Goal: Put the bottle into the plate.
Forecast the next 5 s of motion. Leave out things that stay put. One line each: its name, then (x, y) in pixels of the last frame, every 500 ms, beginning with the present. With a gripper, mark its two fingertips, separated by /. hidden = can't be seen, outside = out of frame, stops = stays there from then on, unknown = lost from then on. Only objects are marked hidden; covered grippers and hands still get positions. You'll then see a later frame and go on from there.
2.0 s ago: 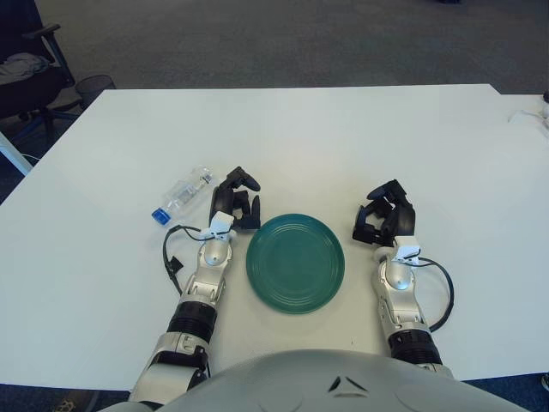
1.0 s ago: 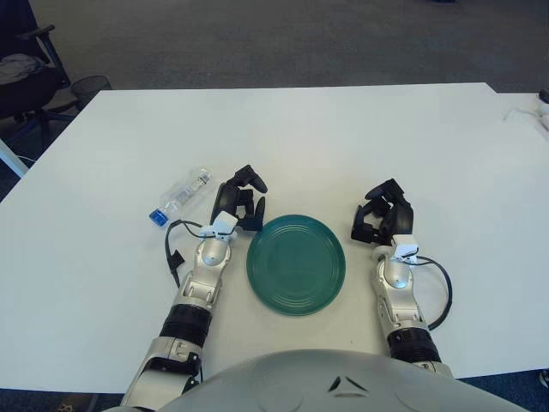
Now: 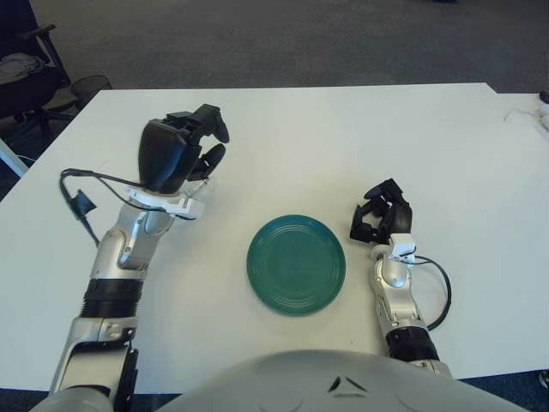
left gripper: (223, 145)/(227, 142) (205, 166)/(202, 145) (187, 186)/(176, 149) (171, 193)/(172, 155) (168, 199)/(177, 162) (173, 196)/(184, 156) (177, 197)/(187, 155) (180, 204)/(189, 162) (186, 208)/(188, 174) (191, 208)/(188, 177) (183, 209)/(178, 178)
right gripper: (358, 204)/(365, 197) (357, 205)/(363, 197) (355, 205)/(361, 197) (352, 203)/(358, 195) (350, 201)/(355, 193) stops

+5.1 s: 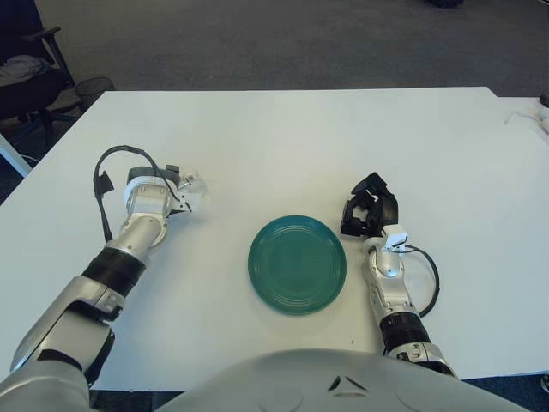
clear plastic bottle with blue cap: (173, 195) (177, 192) (191, 189) (212, 187) (212, 186) (218, 170) (240, 134) (286, 143) (305, 185) (313, 219) (303, 235)
left gripper: (181, 209)/(175, 179) (186, 203)/(177, 173) (203, 201)/(195, 171) (228, 202)/(223, 172) (229, 201)/(226, 172) (234, 186)/(231, 154) (252, 155)/(252, 110) (290, 170)/(302, 119) (301, 209)/(326, 165) (306, 238)/(334, 204) (295, 250)/(324, 223)

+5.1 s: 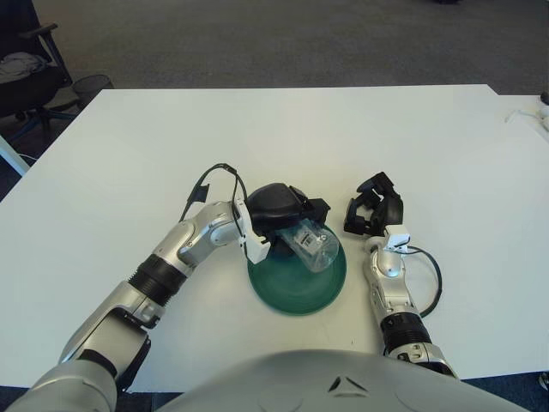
clear plastic bottle with blue cap: (301, 238) (300, 240) (299, 246) (290, 249) (281, 247) (283, 248) (286, 249) (284, 253) stops
left gripper: (293, 252)/(323, 227) (290, 253)/(323, 228) (278, 254)/(322, 235) (261, 253)/(316, 238) (257, 255)/(315, 232) (260, 253)/(325, 225) (262, 251)/(335, 217) (283, 200)/(327, 139) (240, 124)/(244, 80) (210, 121)/(202, 102) (211, 147)/(206, 129)

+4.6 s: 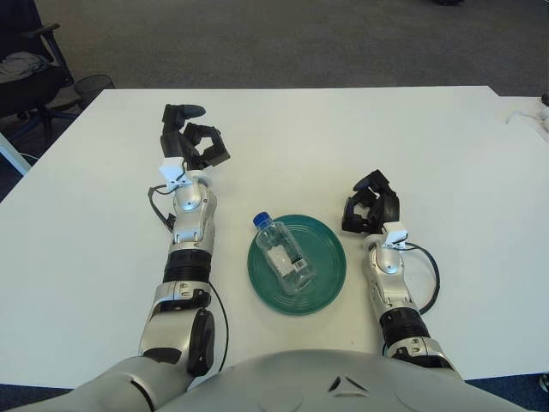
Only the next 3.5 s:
left gripper: (212, 130)/(205, 112) (211, 151)/(207, 134) (216, 163)/(217, 148) (221, 175)/(226, 163) (227, 185)/(236, 175) (234, 187)/(244, 178) (241, 190)/(252, 181) (247, 191)/(258, 183)

